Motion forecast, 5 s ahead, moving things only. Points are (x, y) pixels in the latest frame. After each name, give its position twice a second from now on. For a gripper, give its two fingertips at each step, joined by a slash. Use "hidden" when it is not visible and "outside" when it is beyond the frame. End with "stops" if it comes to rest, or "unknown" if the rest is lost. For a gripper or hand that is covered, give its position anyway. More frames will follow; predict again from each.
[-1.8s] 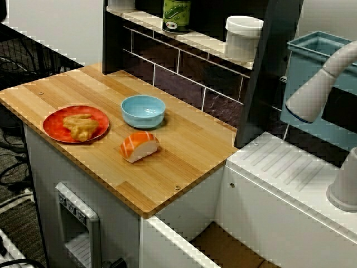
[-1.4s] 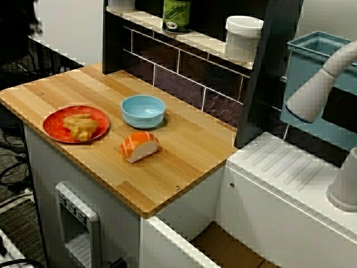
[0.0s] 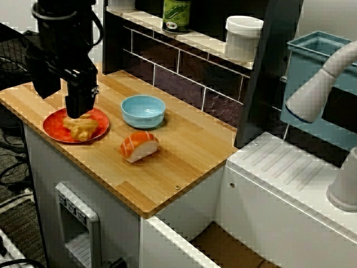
black robot gripper: (47, 95)/(76, 116) (48, 99)/(77, 118) (50, 102)/(78, 120) (67, 112)/(95, 129) (85, 122)/(112, 139) (103, 133)/(129, 148) (106, 136)/(132, 151) (105, 137)/(131, 151) (104, 138)/(129, 151) (110, 140)/(136, 154) (119, 146)/(145, 161)

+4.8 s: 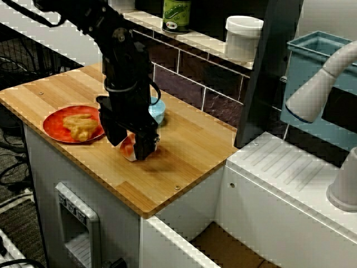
salmon sushi toy: (139, 146) (140, 146) (138, 145) (130, 130) (129, 101) (137, 87) (138, 88) (139, 90) (143, 96) (149, 102) (152, 103)
black robot gripper: (116, 144)/(142, 159) (121, 148)/(146, 162) (119, 147)/(138, 158) (111, 135)/(130, 145) (109, 107)/(129, 114) (119, 92)/(139, 98) (121, 93)/(141, 99) (122, 96)/(142, 102) (115, 99)/(139, 105) (86, 98)/(115, 105) (52, 94)/(81, 100)

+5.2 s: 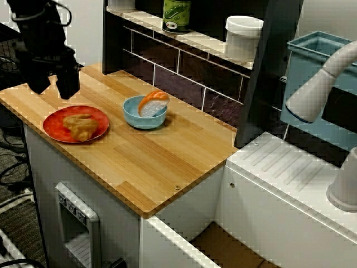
black robot gripper: (39, 92)/(67, 98) (38, 103)/(68, 108) (44, 110)/(78, 111) (48, 118)/(87, 114) (50, 123)/(88, 117) (54, 122)/(90, 112) (59, 123)/(94, 111) (67, 128)/(100, 117) (70, 132)/(103, 121) (68, 135)/(102, 123) (69, 135)/(99, 125)

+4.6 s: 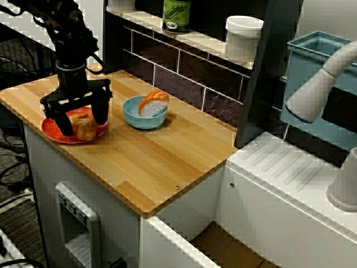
black robot gripper: (68, 135)/(102, 124) (69, 135)/(98, 125) (69, 135)/(96, 125) (67, 134)/(95, 125) (64, 125)/(91, 114) (59, 123)/(92, 111) (64, 123)/(98, 112) (68, 129)/(102, 119) (69, 137)/(103, 126) (70, 139)/(100, 130) (72, 140)/(97, 132)

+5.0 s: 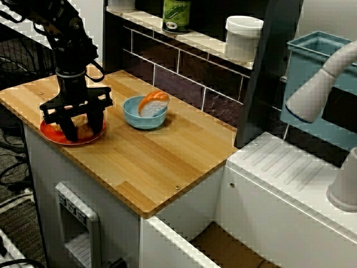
toy chicken wing: (76, 127) (76, 116) (89, 108) (114, 111) (135, 126) (147, 143) (149, 152) (148, 147) stops
black robot gripper: (72, 140)/(97, 132) (72, 129)/(97, 122) (82, 121)/(108, 117) (103, 122)/(129, 123) (123, 134)/(147, 140) (135, 152)/(157, 159) (134, 159)/(158, 168) (119, 144)/(150, 155) (91, 112)/(121, 120) (79, 106)/(113, 109) (81, 113)/(119, 112)

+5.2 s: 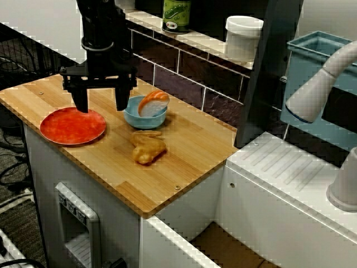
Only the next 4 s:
salmon sushi toy: (153, 104) (153, 104) (153, 104) (153, 104) (153, 104) (153, 104) (151, 105) (147, 107) (142, 106)
light blue bowl: (145, 112) (145, 112) (145, 112) (145, 112) (145, 112) (145, 112) (142, 113) (139, 114) (134, 114)
black robot gripper: (83, 112)/(121, 111) (98, 108)/(135, 105) (103, 112)/(138, 109) (104, 115)/(139, 111) (105, 115)/(139, 111) (103, 119)/(137, 114) (105, 121)/(131, 116) (107, 121)/(123, 117) (107, 119)/(119, 116)

